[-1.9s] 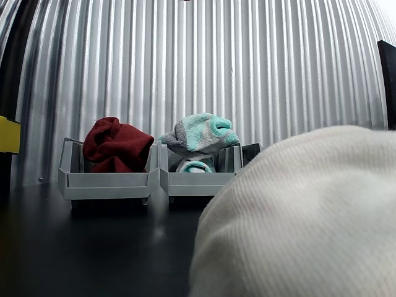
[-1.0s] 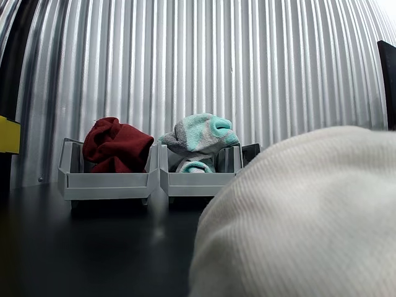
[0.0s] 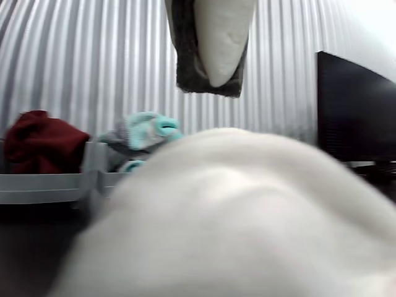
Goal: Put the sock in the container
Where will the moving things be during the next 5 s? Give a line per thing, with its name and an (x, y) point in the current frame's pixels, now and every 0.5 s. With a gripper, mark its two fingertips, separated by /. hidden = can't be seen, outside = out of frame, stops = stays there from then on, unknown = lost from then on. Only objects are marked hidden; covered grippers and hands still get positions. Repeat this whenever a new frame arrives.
white sock: (232, 223) (195, 223) (214, 223) (237, 225) (230, 235) (227, 243) (227, 212) (221, 131) (209, 61) (204, 84) (203, 119)
white robot gripper: (212, 93)/(200, 89) (217, 97)/(202, 93) (216, 101)/(167, 106) (222, 136)/(125, 130) (234, 230)/(81, 173) (246, 290)/(97, 215) (242, 243)/(169, 197) (213, 109)/(189, 94) (200, 38)/(195, 34) (199, 69)/(195, 66) (199, 107)/(195, 105)

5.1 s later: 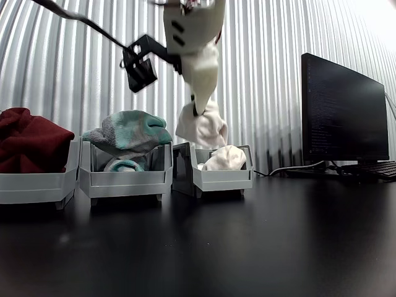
white sock: (202, 126) (209, 155) (211, 156) (217, 156) (241, 156) (280, 156) (292, 156) (291, 156) (283, 156) (274, 156) (271, 156)
white robot gripper: (199, 115)/(195, 113) (201, 154)/(197, 152) (200, 140)/(195, 137) (200, 89)/(195, 89) outside outside outside outside outside (203, 84)/(191, 85) (203, 97)/(191, 99)

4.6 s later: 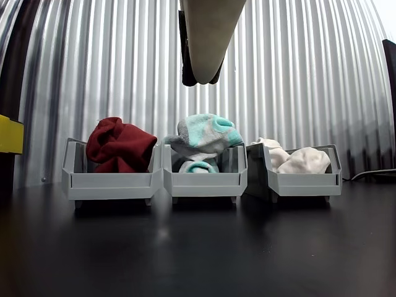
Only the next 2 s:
white robot gripper: (203, 84)/(191, 85) (203, 101)/(191, 102) (204, 111)/(191, 112) stops

